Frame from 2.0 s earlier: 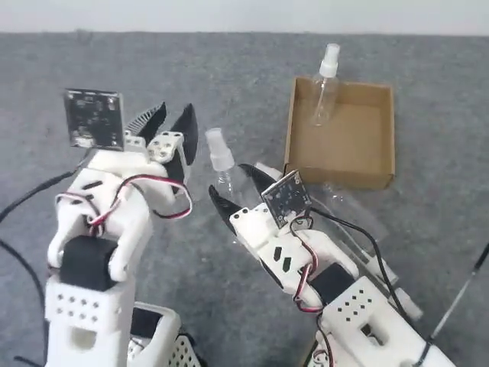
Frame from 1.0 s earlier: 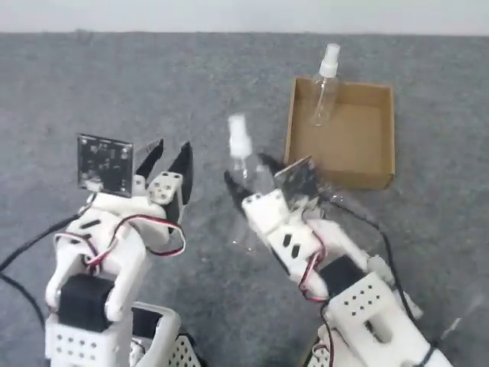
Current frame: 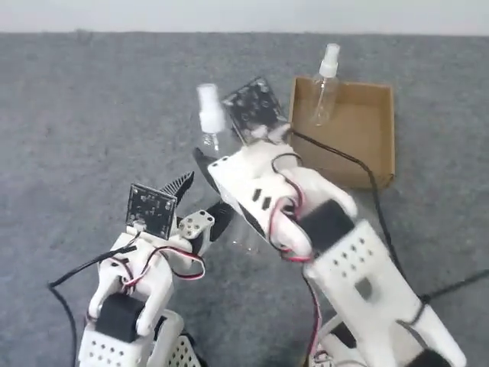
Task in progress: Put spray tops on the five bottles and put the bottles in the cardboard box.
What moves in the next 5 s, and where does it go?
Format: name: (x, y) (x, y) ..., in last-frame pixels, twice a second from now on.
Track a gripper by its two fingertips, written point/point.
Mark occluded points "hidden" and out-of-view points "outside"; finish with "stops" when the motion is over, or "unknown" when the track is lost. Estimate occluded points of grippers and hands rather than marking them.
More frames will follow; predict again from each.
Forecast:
clear bottle with white spray top: (217, 138) (248, 122) (367, 76) (368, 81) (369, 85) (371, 89) (372, 90) (374, 91) (377, 91) stops
left gripper: (193, 172)/(238, 188) (193, 172)/(240, 188) (191, 172)/(218, 180) (180, 168)/(195, 172) (171, 164)/(176, 165) stops
right gripper: (195, 148)/(230, 131) (222, 132)/(258, 115) (351, 81)/(386, 79) (352, 79)/(384, 78) (353, 78)/(383, 78) (355, 79)/(385, 81) (356, 79)/(386, 82) (356, 79)/(391, 82) (357, 80)/(398, 83) (361, 76)/(402, 78) (368, 74)/(410, 73)

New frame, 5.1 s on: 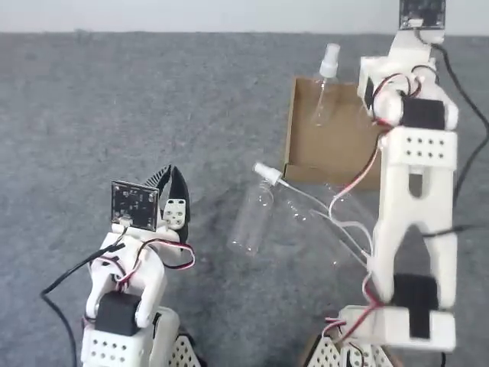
clear bottle without top: (355, 213) (355, 213) (355, 213) (355, 213) (368, 212) (434, 225) (480, 239) (487, 242) stops
white spray top with straight tube: (388, 286) (388, 286) (388, 286) (388, 286) (388, 286) (388, 286) (388, 286) (388, 286) (388, 286) (391, 279) (399, 261)
right gripper: (369, 73)/(411, 73) (353, 157)/(393, 139) (347, 224)/(381, 203) (342, 223)/(374, 204) (361, 222)/(386, 207) (428, 237)/(450, 221) (470, 249)/(487, 232) outside outside (391, 289)/(410, 279) (398, 274)/(414, 267)

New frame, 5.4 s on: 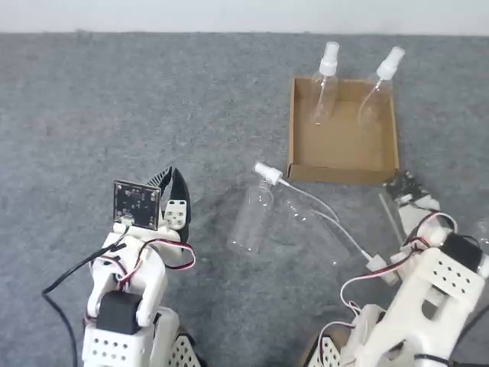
white spray top with straight tube: (405, 247) (348, 202) (258, 153) (245, 162) (232, 171) (219, 180) stops
white spray top with curved tube: (364, 253) (364, 253) (364, 253) (364, 253) (364, 253) (364, 253) (364, 253) (364, 253) (364, 256) (350, 211) (295, 178)
left gripper: (171, 167)/(176, 167) (170, 164)/(175, 165) (153, 161)/(157, 161) stops
right gripper: (404, 263)/(417, 257) (349, 222)/(363, 215) (258, 172)/(271, 165) (247, 170)/(262, 162) (236, 167)/(253, 158) (225, 165)/(244, 154) (322, 209)/(342, 198) (370, 261)/(390, 251) (371, 275)/(384, 268) (356, 233)/(369, 225) (303, 201)/(315, 193)

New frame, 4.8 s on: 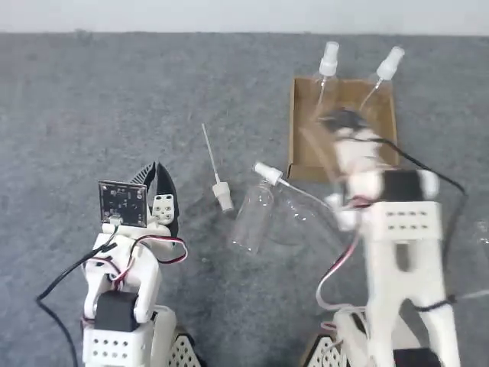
white spray top with straight tube: (219, 180) (219, 180) hidden hidden (227, 176) stops
white spray top with curved tube: (342, 183) (225, 170) (215, 182) (205, 195) (206, 196) (206, 196) (206, 196) (206, 197) (203, 203) (203, 205) (199, 207)
left gripper: (154, 162)/(159, 162) (154, 162)/(159, 162) (154, 162)/(158, 162) (153, 162)/(157, 162) (153, 162)/(158, 162) (154, 165)/(160, 166) (161, 175)/(175, 178) (165, 186)/(180, 191) (144, 192)/(157, 199) (144, 213)/(160, 226) (190, 205)/(205, 222)
right gripper: (347, 208)/(360, 200) (236, 191)/(247, 182) (222, 201)/(236, 189) (209, 211)/(225, 196) (224, 189)/(241, 176) (295, 224)/(314, 211) (362, 257)/(383, 248) (375, 257)/(397, 252) (370, 262)/(392, 258) stops

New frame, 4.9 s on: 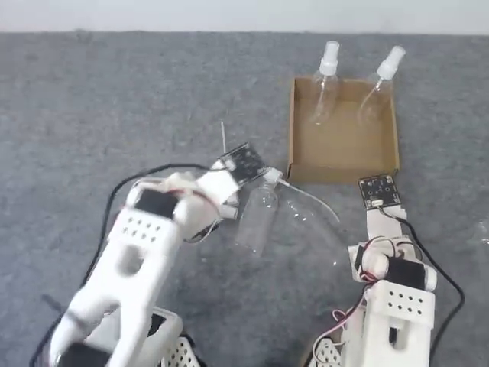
white spray top with straight tube: (228, 174) (228, 171) (228, 167) stops
white spray top with curved tube: (203, 205) (180, 216) (156, 226) (142, 233) (159, 226) (161, 229) (160, 234) (155, 235) (159, 231) (167, 226) (174, 221)
left gripper: (193, 205)/(208, 222) (180, 204)/(194, 218) (168, 204)/(180, 214) (159, 203)/(170, 209) (162, 202)/(174, 206) (163, 201)/(176, 204) (164, 200)/(177, 203) (158, 209)/(172, 213) (164, 205)/(180, 211) (173, 199)/(192, 207) (182, 193)/(203, 203)

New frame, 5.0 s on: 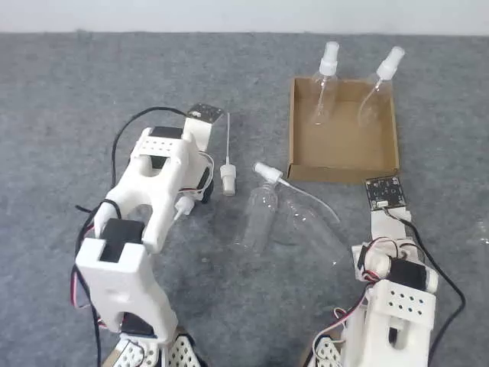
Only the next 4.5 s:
clear bottle without top: (487, 242) (487, 242) (487, 242) hidden hidden hidden hidden hidden (249, 220) (244, 219)
white spray top with curved tube: (174, 221) (170, 217) (168, 217) (169, 226) (169, 226) (169, 226) (166, 218) (151, 182) (136, 146) (134, 130)
left gripper: (182, 193)/(203, 203) (174, 186)/(190, 192) (168, 185)/(182, 188) (167, 191)/(181, 194) (167, 191)/(181, 194) (167, 191)/(181, 194) (163, 184)/(178, 186) (139, 147)/(160, 146) (116, 110)/(142, 106) (104, 90)/(132, 83)
right gripper: (374, 263)/(396, 260) (375, 259)/(397, 256) (396, 249)/(419, 245) (447, 229)/(471, 223) outside outside outside outside (227, 219)/(258, 196) (214, 219)/(249, 196)

